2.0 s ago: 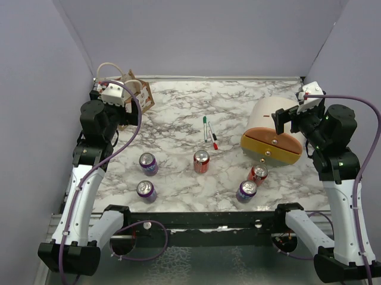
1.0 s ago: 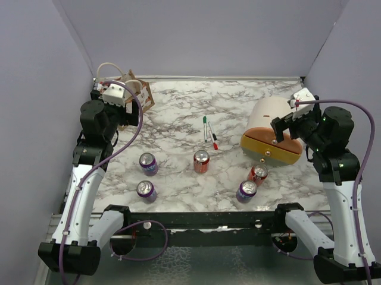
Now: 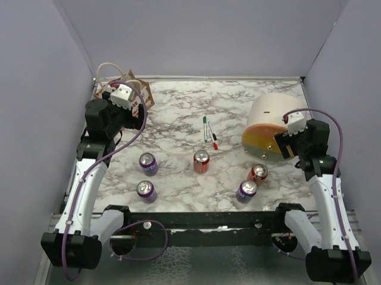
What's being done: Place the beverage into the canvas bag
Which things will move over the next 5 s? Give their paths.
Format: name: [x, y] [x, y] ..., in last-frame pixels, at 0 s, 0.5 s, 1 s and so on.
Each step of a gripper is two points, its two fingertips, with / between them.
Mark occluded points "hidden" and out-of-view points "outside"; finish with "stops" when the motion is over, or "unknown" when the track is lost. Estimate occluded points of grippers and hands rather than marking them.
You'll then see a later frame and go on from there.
patterned canvas bag: [126, 102] [126, 102] [126, 102] [126, 102] [128, 103] [162, 122] [176, 131] stops
round cream drawer cabinet: [274, 126] [277, 109] stops
robot's left gripper: [124, 104]/[147, 112] [122, 105]/[144, 113] [119, 90]/[140, 99] [116, 79]/[136, 89] [125, 89]/[127, 90] [163, 110]/[163, 110] [169, 119]/[177, 130] [141, 120]/[158, 137] [142, 149]/[155, 165] [145, 156]/[155, 168] [140, 152]/[149, 164]
robot's right gripper: [286, 145]/[310, 136] [294, 125]/[317, 116] [288, 122]/[312, 111] [272, 122]/[293, 109] [267, 124]/[286, 111] [265, 126]/[283, 112] [262, 129]/[279, 115] [260, 127]/[275, 112] [259, 129]/[274, 114] [260, 134]/[276, 117] [259, 134]/[273, 118]

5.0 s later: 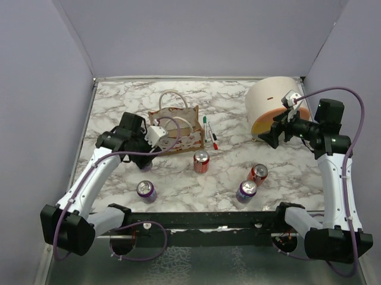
purple soda can: [145, 161] [149, 127] [158, 114] [164, 115] [164, 116] [164, 117] [167, 122] [166, 126] [164, 127] stops
robot's left gripper: [139, 151]/[149, 163] [134, 113]/[148, 125] [150, 106]/[163, 115] [157, 107]/[169, 115] [158, 110]/[170, 118] [157, 111]/[169, 117] [162, 113]/[173, 119] [161, 118]/[171, 126] [160, 120]/[170, 128] [159, 122]/[169, 130] [159, 123]/[169, 131]
robot's right gripper: [259, 134]/[273, 118] [259, 129]/[272, 112] [256, 130]/[269, 113] [233, 139]/[238, 118] [195, 141]/[195, 122] [182, 128]/[182, 121] [184, 134]/[184, 133] [186, 138]/[186, 136] stops

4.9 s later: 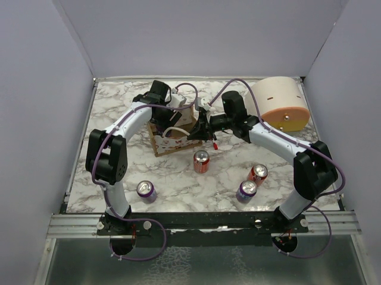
purple soda can: [146, 192] [146, 192] [146, 192] [146, 192] [146, 192] [146, 192] [147, 191] [149, 189] [157, 180] [151, 164] [141, 149]
robot's left gripper: [159, 123]/[169, 131] [159, 117]/[171, 126] [158, 112]/[172, 122] [135, 108]/[153, 122] [136, 141]/[148, 160] [135, 171]/[140, 192] [137, 180]/[139, 200] [150, 180]/[151, 195] [158, 173]/[159, 188] [152, 161]/[156, 176] [133, 141]/[144, 153]
robot's right gripper: [187, 138]/[186, 137] [187, 139]/[186, 136] [187, 143]/[187, 132] [190, 144]/[190, 126] [198, 145]/[201, 124] [213, 155]/[218, 134] [218, 153]/[225, 133] [222, 150]/[229, 130] [225, 150]/[232, 131] [215, 144]/[218, 125] [187, 132]/[187, 114]

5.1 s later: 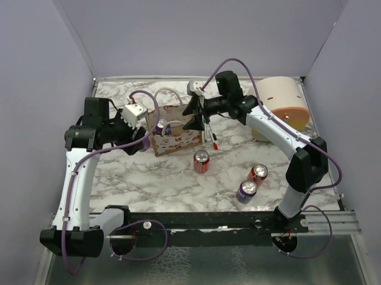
purple soda can: [141, 142] [146, 110] [176, 114] [176, 124] [176, 132] [175, 133] [175, 134] [175, 135] stops
robot's left gripper: [131, 134]/[143, 145] [137, 103]/[149, 113] [167, 106]/[177, 117] [172, 114]/[180, 125] [174, 125]/[180, 136] [173, 125]/[178, 137] [174, 127]/[178, 139] [173, 129]/[176, 141] [173, 129]/[175, 142] [175, 131]/[175, 144] [176, 134]/[173, 146]
robot's right gripper: [182, 129]/[181, 116] [178, 134]/[178, 133] [183, 143]/[183, 142] [186, 146]/[185, 145] [188, 148]/[187, 147] [189, 150]/[188, 149] [190, 154]/[188, 147] [190, 152]/[190, 150] [191, 150]/[191, 149] stops

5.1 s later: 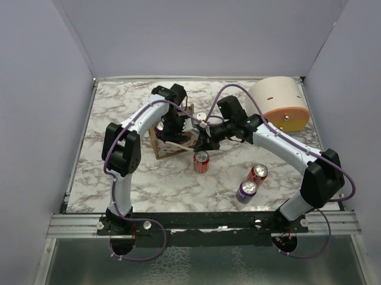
robot's left gripper: [175, 134]/[172, 146] [176, 135]/[171, 147] [176, 134]/[172, 147] [177, 130]/[173, 146] [178, 125]/[174, 142] [177, 110]/[176, 129] [174, 83]/[181, 105] [182, 91]/[188, 111] [213, 144]/[208, 165] [208, 148]/[200, 169] [206, 152]/[199, 168]
robot's right gripper: [194, 150]/[193, 149] [194, 151]/[194, 150] [195, 152]/[195, 150] [195, 151]/[195, 150] [194, 151]/[194, 150] [193, 151]/[192, 148] [194, 154]/[191, 141] [213, 135]/[216, 117] [249, 127]/[258, 113] [247, 129]/[255, 114] [246, 130]/[253, 115]

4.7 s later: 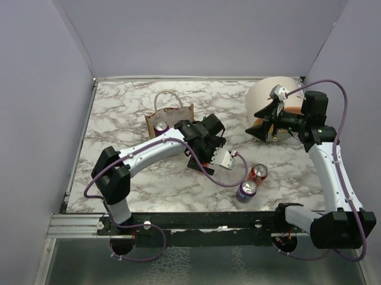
red soda can: [201, 162] [205, 156] [209, 151] [202, 127] [182, 105] [170, 110] [173, 114] [179, 117] [180, 120] [178, 123] [178, 123]
robot's left gripper: [208, 149]/[200, 169] [204, 153]/[199, 168] [206, 152]/[202, 166] [199, 108]/[200, 126] [170, 91]/[178, 108] [158, 102]/[167, 116] [164, 102]/[172, 115] [175, 105]/[181, 119] [173, 113]/[179, 125] [173, 115]/[179, 127] [173, 118]/[180, 129]
robot's right gripper: [246, 129]/[254, 115] [245, 130]/[253, 115] [245, 131]/[252, 116] [244, 130]/[250, 115] [215, 135]/[216, 118] [187, 145]/[185, 134] [187, 150]/[187, 148] [188, 151]/[187, 149] stops

